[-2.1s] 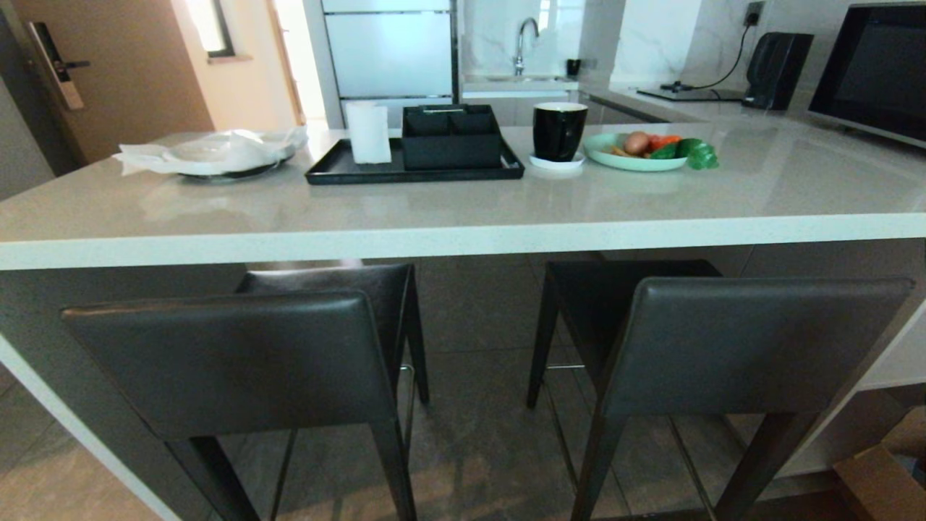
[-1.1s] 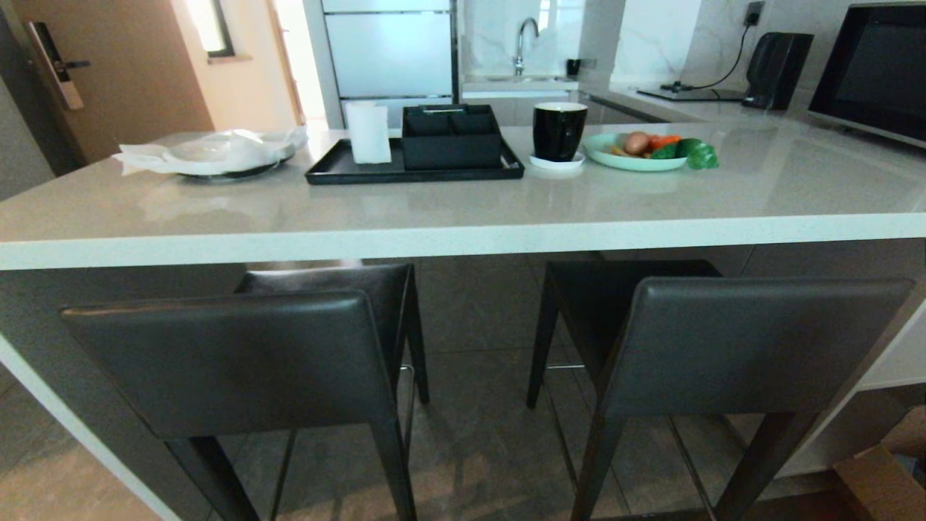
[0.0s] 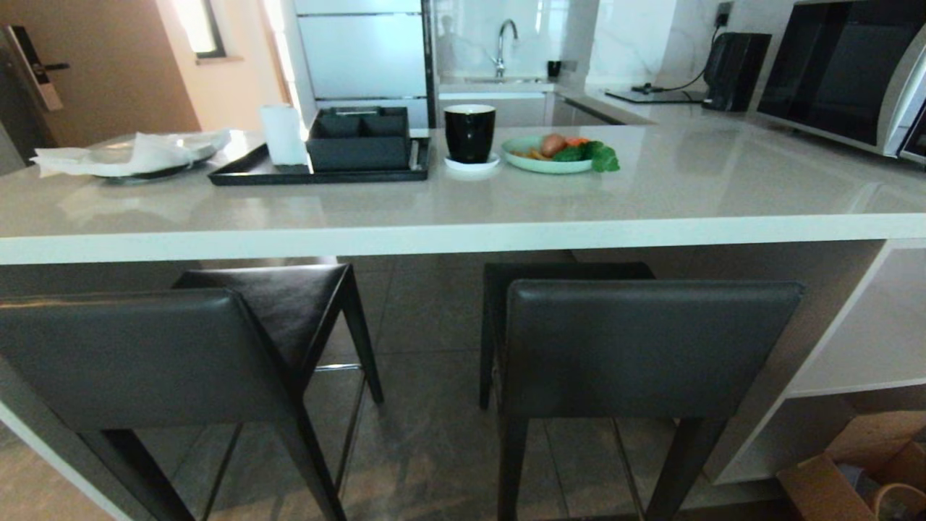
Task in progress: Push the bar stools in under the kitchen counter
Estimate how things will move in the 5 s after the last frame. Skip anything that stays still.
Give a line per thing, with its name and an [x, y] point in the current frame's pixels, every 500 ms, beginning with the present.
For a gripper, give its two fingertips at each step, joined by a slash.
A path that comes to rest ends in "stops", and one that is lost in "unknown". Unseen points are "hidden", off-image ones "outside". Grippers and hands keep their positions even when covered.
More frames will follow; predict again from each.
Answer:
black leather bar stool: [622, 373] [577, 375] [532, 376] [514, 376] [522, 403] [528, 424] stops
robot's left gripper: outside outside outside outside outside outside outside [51, 436]/[54, 436] [121, 406]/[156, 404] [198, 372]/[257, 373] [262, 382]/[316, 398]
robot's right gripper: outside outside outside outside outside outside outside outside [873, 422]/[896, 420] [777, 397]/[829, 385] [726, 403]/[773, 382]

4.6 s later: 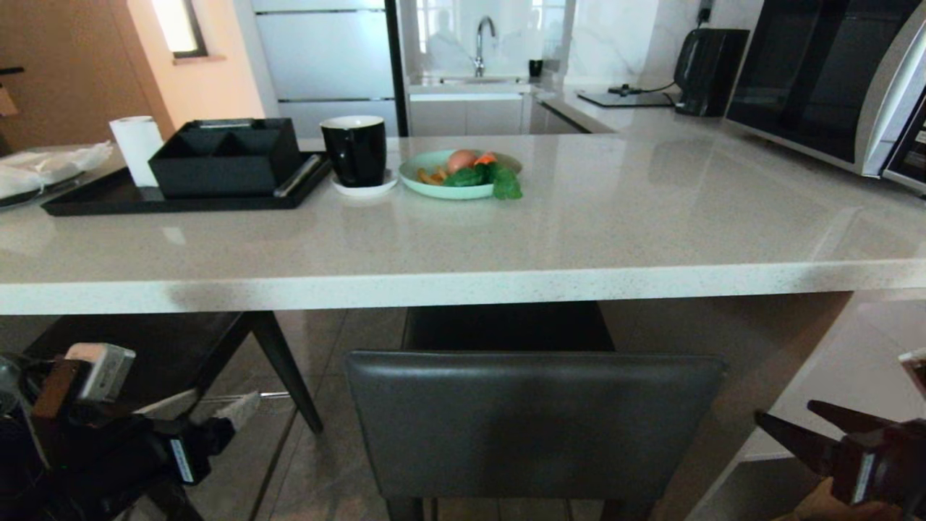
robot's left gripper: [212, 375]/[272, 379] [264, 385]/[318, 400] [304, 376]/[344, 412] [341, 370]/[372, 411] [362, 367]/[391, 411] [386, 357]/[415, 406] [392, 363]/[422, 411] [397, 362]/[428, 412] [407, 362]/[441, 412] stops
robot's right gripper: [762, 395]/[815, 383] [729, 407]/[775, 384] [756, 417]/[771, 376] [718, 428]/[720, 378] [698, 421]/[694, 363] [677, 434]/[667, 373] [655, 433]/[641, 371] [650, 431]/[636, 369] [645, 426]/[630, 365] stops

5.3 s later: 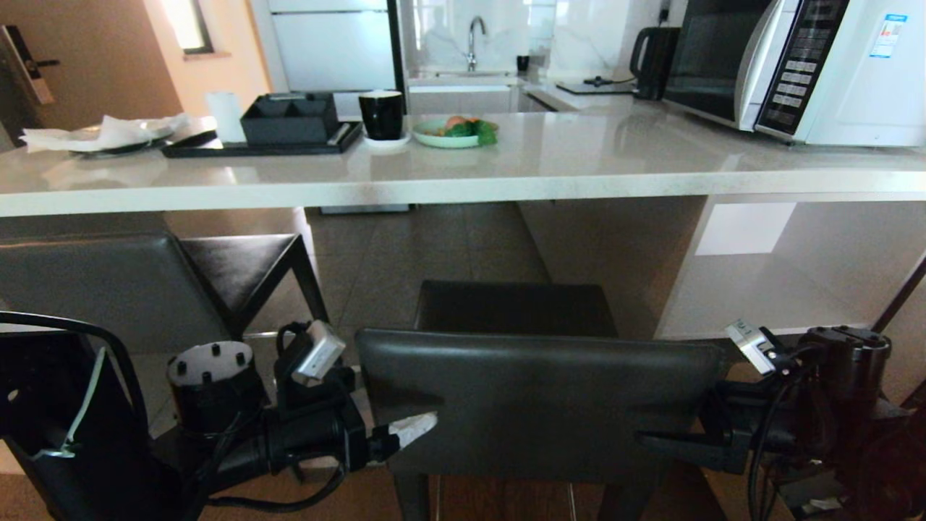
robot's left gripper: [415, 359]/[455, 410] [426, 364]/[466, 421] [428, 364]/[469, 421] [452, 379]/[496, 444] [431, 362]/[476, 413] [428, 362]/[474, 414] [394, 367]/[439, 415] [360, 385]/[405, 442] [264, 331]/[319, 363] [168, 271]/[252, 259] [168, 281]/[253, 271]
robot's right gripper: [640, 428]/[627, 367] [639, 423]/[629, 365] [635, 415]/[629, 360] [628, 401]/[629, 351] [636, 413]/[635, 356] [641, 415]/[639, 356] [670, 393]/[673, 344] [714, 379]/[724, 339] [756, 333]/[787, 312] [747, 247]/[822, 250] [776, 218]/[860, 229]

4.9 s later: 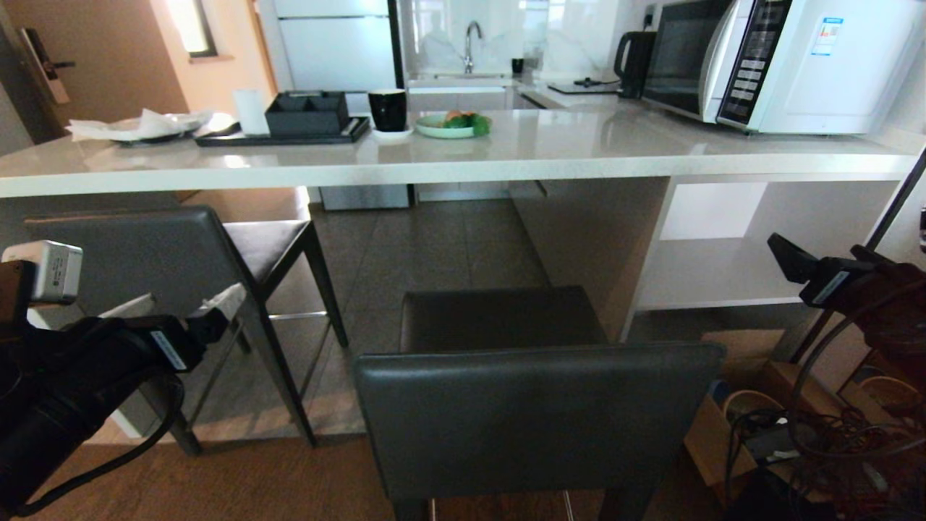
robot's left gripper: [169, 282]/[254, 273] [163, 271]/[249, 262] [133, 270]/[227, 265] [115, 298]/[192, 298] [91, 297]/[95, 297] outside outside outside outside outside outside
robot's right gripper: [774, 220]/[858, 230] [791, 222]/[841, 228] [806, 239]/[808, 239] [835, 243]/[837, 243] [872, 269]/[874, 269] outside outside outside outside outside outside

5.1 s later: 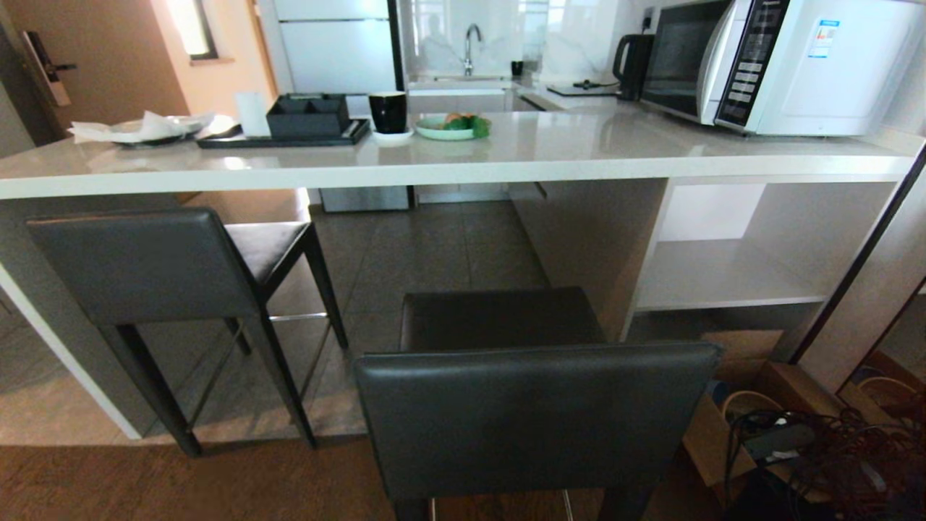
black leather bar stool: [532, 430] [532, 430] [532, 430] [532, 430] [532, 428] [535, 415] [578, 412] [638, 408] [697, 404] [749, 402] [790, 400]

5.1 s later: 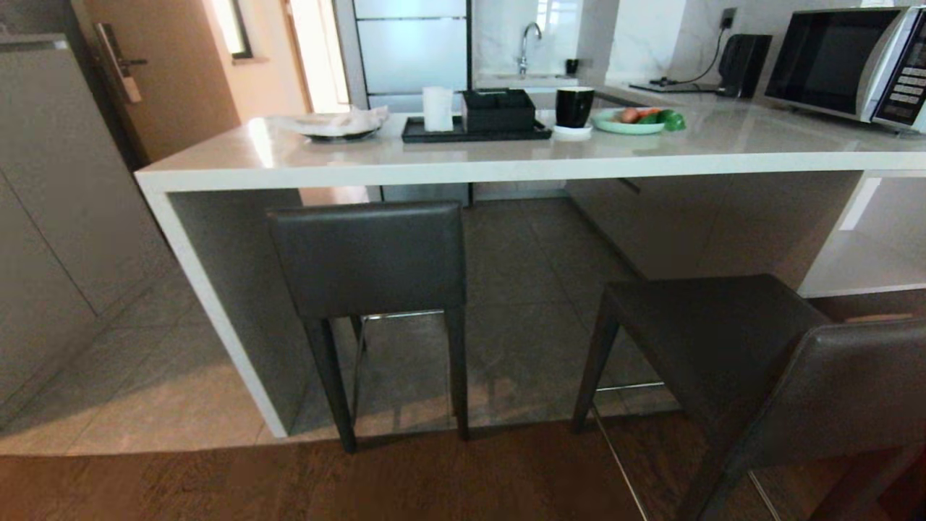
black leather bar stool: [796, 399] [827, 396] [845, 394] [857, 392] [857, 392] [858, 394] [875, 424] [889, 454] [903, 483] [910, 498] [910, 498]

